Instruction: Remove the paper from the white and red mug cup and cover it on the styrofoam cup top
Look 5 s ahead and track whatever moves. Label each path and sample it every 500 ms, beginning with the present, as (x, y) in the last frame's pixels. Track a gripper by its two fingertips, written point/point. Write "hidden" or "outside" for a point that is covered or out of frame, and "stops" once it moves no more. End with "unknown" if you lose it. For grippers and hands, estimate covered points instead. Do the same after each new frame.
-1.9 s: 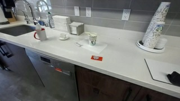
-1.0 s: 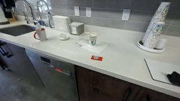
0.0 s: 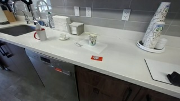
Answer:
white paper napkin: (39, 29) (39, 29) (39, 29) (39, 29) (39, 29) (39, 29) (39, 28) (38, 26) (37, 24) (42, 22) (48, 21)
gripper: (30, 11)/(13, 12) (37, 16)/(24, 18) (39, 17)/(26, 19) (39, 16)/(28, 19) (44, 20)/(34, 23) (45, 22)/(37, 26) (44, 25)/(39, 27) (40, 26)/(40, 26) (38, 22)/(38, 22) (35, 13)/(35, 13) (42, 13)/(42, 13)

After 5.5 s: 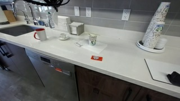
white paper napkin: (56, 19) (60, 19) (68, 15) (85, 14) (95, 14) (97, 15) (96, 17) (95, 24) (94, 27) (93, 29) (93, 29)
gripper: (57, 12)/(57, 12) (61, 12)/(61, 12) (70, 9)/(70, 9) (86, 7)/(86, 7) (98, 6)/(98, 6) (98, 8)/(98, 8) (97, 10)/(97, 10) (97, 18)/(97, 18) (96, 20)/(96, 20) (95, 22)/(95, 22) (94, 23)/(94, 23)

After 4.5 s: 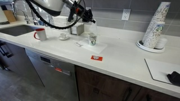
white paper napkin: (93, 29) (93, 29) (92, 31) (92, 32) (91, 32) (91, 33) (91, 34) (92, 34) (93, 35) stops
gripper: (95, 23)/(95, 23) (94, 23)/(94, 23) (92, 25)/(92, 25) (90, 27)/(90, 27) (89, 28)/(89, 28) (87, 30)/(87, 30) (89, 31)/(89, 31) (88, 30)/(88, 30) (90, 28)/(87, 30) (85, 23)/(77, 27) (77, 20)/(68, 20)

